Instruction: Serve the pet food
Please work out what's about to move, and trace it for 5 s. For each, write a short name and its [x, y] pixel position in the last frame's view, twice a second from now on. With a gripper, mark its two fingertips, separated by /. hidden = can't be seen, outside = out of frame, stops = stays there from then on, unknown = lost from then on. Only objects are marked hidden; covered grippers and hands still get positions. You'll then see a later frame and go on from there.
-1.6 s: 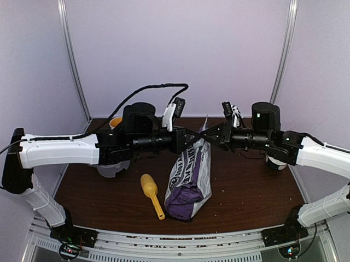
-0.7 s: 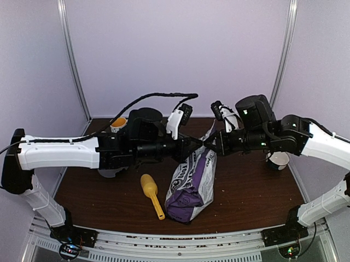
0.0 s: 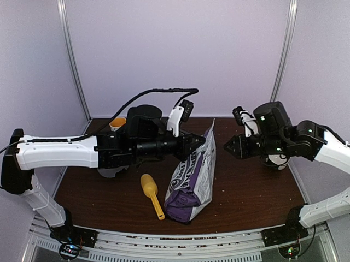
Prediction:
purple and white pet food bag: [193, 178] [194, 178] [195, 179] [196, 179] [196, 180] [197, 180] [198, 180] [199, 181] [200, 181] stops
left gripper: [206, 140]/[205, 139] [207, 142]/[206, 140] [208, 144]/[207, 142] [210, 146]/[209, 144] [211, 148]/[210, 146] [212, 150]/[211, 148] [214, 151]/[213, 149] [215, 153]/[214, 151] [216, 155]/[216, 153] [218, 157]/[217, 155] [219, 159]/[218, 157]
right gripper: [223, 147]/[224, 145] [223, 148]/[224, 146] [223, 149]/[224, 147] [223, 150]/[224, 148] [222, 151]/[224, 149] [222, 152]/[223, 150] [222, 153]/[223, 151] [222, 154]/[223, 152] [222, 155]/[223, 153] stops

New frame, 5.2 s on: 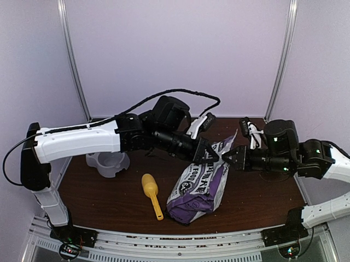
left gripper: [219, 159]/[219, 157] [221, 157]/[221, 155] [223, 155]/[222, 153] [223, 155]/[223, 153] [223, 155]/[223, 153] [222, 161]/[222, 157] [222, 173]/[224, 168] [222, 178]/[224, 171] [220, 175]/[222, 169] [218, 172]/[219, 169] [218, 172]/[219, 169]
right gripper: [221, 158]/[223, 156] [228, 157]/[229, 155] [235, 157]/[236, 154] [219, 161]/[221, 158] [216, 163]/[217, 160] [216, 165]/[218, 162] [219, 166]/[220, 163] [219, 166]/[220, 163] [216, 166]/[217, 163] [216, 166]/[217, 164] [218, 168]/[219, 166]

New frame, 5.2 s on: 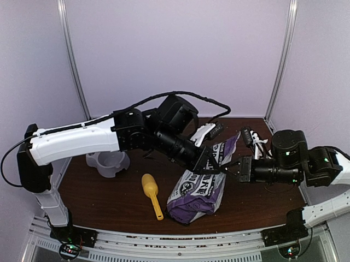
left gripper: [220, 172]/[220, 170] [221, 170]/[221, 167] [223, 161]/[223, 157] [224, 159]/[226, 154] [224, 168]/[227, 162] [224, 172]/[227, 167] [224, 171]/[224, 169] [224, 172]/[224, 170] [223, 168]/[223, 166] stops
right gripper: [220, 169]/[221, 167] [222, 168]/[223, 166] [229, 166]/[230, 163] [231, 164]/[232, 161] [225, 162]/[226, 159] [222, 161]/[223, 158] [223, 162]/[224, 160] [224, 164]/[225, 162] [229, 162]/[230, 160] [238, 155]/[239, 152] [229, 154]/[231, 151]

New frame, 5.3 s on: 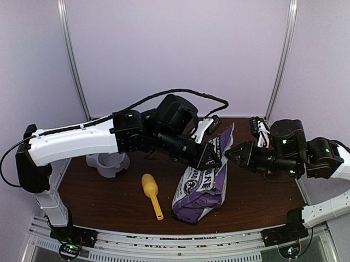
purple and white pet food bag: [203, 178] [205, 179] [210, 180] [214, 182] [203, 179] [193, 177] [188, 176] [185, 176] [186, 175] stops
left gripper: [221, 166]/[221, 164] [223, 164]/[223, 162] [226, 159]/[226, 157] [228, 153]/[227, 151] [204, 140]/[203, 137] [182, 129]/[180, 126] [172, 131]/[171, 129] [169, 131]/[168, 129] [176, 137]/[175, 134] [182, 140]/[182, 137] [187, 141]/[187, 138]
right gripper: [224, 155]/[226, 152] [226, 156]/[227, 153] [233, 161]/[235, 158] [239, 165]/[241, 162] [214, 158]/[215, 156] [191, 152]/[192, 150] [179, 150]/[180, 148] [171, 149]/[172, 147] [174, 149]/[175, 147] [177, 150]/[178, 147] [180, 151]/[181, 149]

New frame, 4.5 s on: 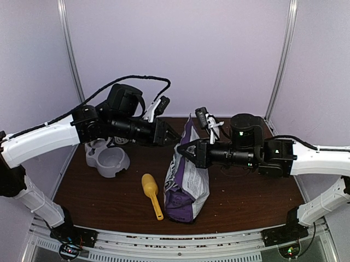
left gripper: [182, 140]/[182, 137] [187, 141]/[187, 138] [191, 141]/[191, 138] [191, 140]/[190, 138] [190, 140]/[189, 137] [189, 139]/[188, 137] [188, 139]/[188, 137] [187, 139]/[187, 137] [190, 140]/[189, 137] [196, 140]/[195, 138] [201, 141]/[200, 139]
right gripper: [177, 150]/[178, 147] [180, 151]/[181, 149] [183, 152]/[184, 150] [185, 145]/[186, 143] [186, 138]/[187, 136] [188, 131]/[189, 128] [188, 132]/[189, 130] [188, 134]/[189, 132] [192, 134]/[193, 132] [203, 129]/[204, 127] [211, 126]/[213, 123]

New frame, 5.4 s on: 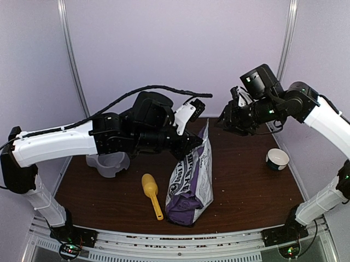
left gripper: [203, 142]/[203, 140] [204, 142]/[203, 140] [204, 142]/[204, 140] [205, 142]/[204, 140] [205, 142]/[204, 140] [204, 140]/[204, 137] [201, 138]/[203, 133] [198, 136]/[199, 132] [194, 134]/[193, 132] [178, 134]/[177, 132] [161, 137]/[160, 134]
right gripper: [215, 126]/[218, 121] [208, 125]/[210, 121] [207, 126]/[209, 123] [205, 126]/[207, 124] [205, 128]/[206, 126] [204, 128]/[205, 126] [204, 128]/[205, 126] [209, 128]/[211, 126] [215, 129]/[217, 127] [202, 142]/[204, 137] [188, 150]/[191, 141]

